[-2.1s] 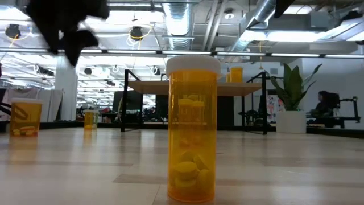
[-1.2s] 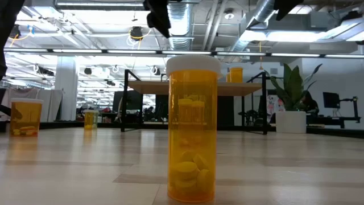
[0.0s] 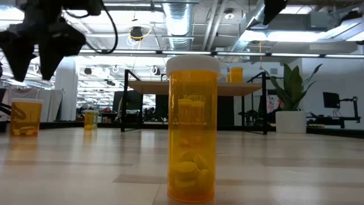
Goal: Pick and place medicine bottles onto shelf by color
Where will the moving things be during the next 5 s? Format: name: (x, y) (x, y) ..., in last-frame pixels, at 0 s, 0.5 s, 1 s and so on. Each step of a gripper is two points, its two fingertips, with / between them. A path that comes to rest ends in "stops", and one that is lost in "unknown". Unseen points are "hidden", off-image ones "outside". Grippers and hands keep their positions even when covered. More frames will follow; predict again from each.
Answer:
wide amber pill bottle: (26, 117) (26, 117) (26, 117) (26, 117) (27, 117) (28, 117) (28, 117) (34, 111) (88, 76) (127, 60) (143, 63)
robot's left gripper: (20, 83)/(45, 82) (28, 98)/(53, 96) (21, 110)/(37, 112) (18, 110)/(30, 111) (15, 110)/(26, 110) (19, 110)/(31, 111) (21, 110)/(32, 111) (27, 107)/(36, 107) (88, 69)/(99, 60) (140, 52)/(148, 45) (150, 60)/(157, 56)

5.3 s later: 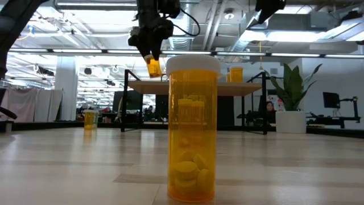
robot's left gripper: (148, 64)/(154, 61) (146, 64)/(153, 61) (146, 64)/(154, 60) (146, 50)/(154, 47) (120, 20)/(127, 14) (108, 27)/(113, 20) (116, 19)/(120, 11) (113, 26)/(118, 19) stops
robot's right gripper: (256, 13)/(259, 25) (253, 13)/(257, 25) (253, 12)/(257, 25) (238, 5)/(243, 19) (175, 25)/(183, 37) (154, 43)/(166, 51) (148, 49)/(160, 56) (145, 51)/(157, 59) (142, 60)/(154, 66) (145, 63)/(156, 68) (146, 63)/(156, 68)

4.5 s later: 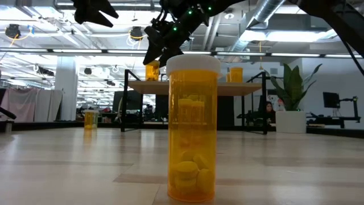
wide amber pill bottle: (152, 71) (152, 71) (152, 71) (153, 71) (154, 69) (168, 59) (211, 58) (234, 67) (237, 71) (241, 70) (240, 71)
robot's right gripper: (145, 63)/(156, 68) (146, 63)/(156, 68) (146, 61)/(156, 66) (146, 62)/(156, 66) (148, 63)/(155, 66) (163, 48)/(170, 52) (204, 48)/(209, 52) (226, 60)/(233, 62) (231, 67)/(239, 69) stops

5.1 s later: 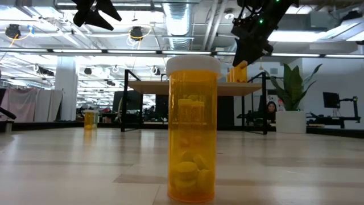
robot's left gripper: (114, 30)/(121, 21) (114, 30)/(121, 21) (114, 30)/(121, 21) (114, 29)/(121, 21) (114, 29)/(121, 21) (114, 29)/(121, 21) (116, 27)/(121, 16) (108, 22)/(103, 4) outside (102, 1)/outside (162, 49)/(167, 31)
robot's right gripper: (233, 67)/(241, 68) (233, 66)/(240, 68) (235, 67)/(242, 69) (235, 67)/(242, 69) (235, 68)/(244, 70) (232, 58)/(241, 60) (229, 11)/(235, 30) outside outside outside outside

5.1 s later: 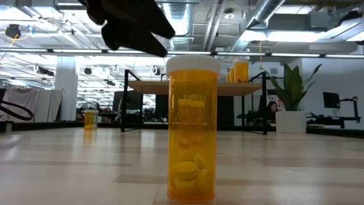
slim amber pill bottle: hidden hidden hidden hidden hidden hidden hidden hidden hidden (254, 32) (228, 51)
robot's left gripper: (166, 55)/(172, 40) (156, 52)/(157, 42) (136, 35)/(136, 32) (129, 22)/(129, 16) (132, 24)/(131, 17) (133, 24)/(132, 16) (133, 24)/(132, 16) (133, 24)/(132, 16) (133, 24)/(131, 16) (135, 21)/(134, 13) (142, 14)/(143, 5)
robot's right gripper: outside outside outside outside outside outside outside outside outside (257, 22)/(261, 29) (221, 41)/(224, 45)

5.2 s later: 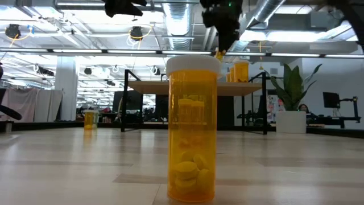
slim amber pill bottle: (218, 59) (216, 68) hidden hidden hidden hidden (219, 72) stops
robot's left gripper: (143, 15)/(146, 6) (144, 23)/(149, 14) (146, 24)/(152, 16) (147, 24)/(152, 16) (147, 24)/(151, 16) (147, 24)/(152, 15) (147, 24)/(152, 15) (147, 24)/(152, 15) (149, 24)/(153, 15) (195, 38)/(198, 29) (217, 56)/(217, 55)
robot's right gripper: (221, 52)/(223, 55) (222, 62)/(222, 64) (220, 60)/(220, 63) (222, 63)/(222, 66) (222, 63)/(222, 66) (223, 64)/(222, 67) (224, 65)/(224, 68) (223, 64)/(223, 68) (222, 55)/(222, 59) (241, 11)/(242, 16) outside

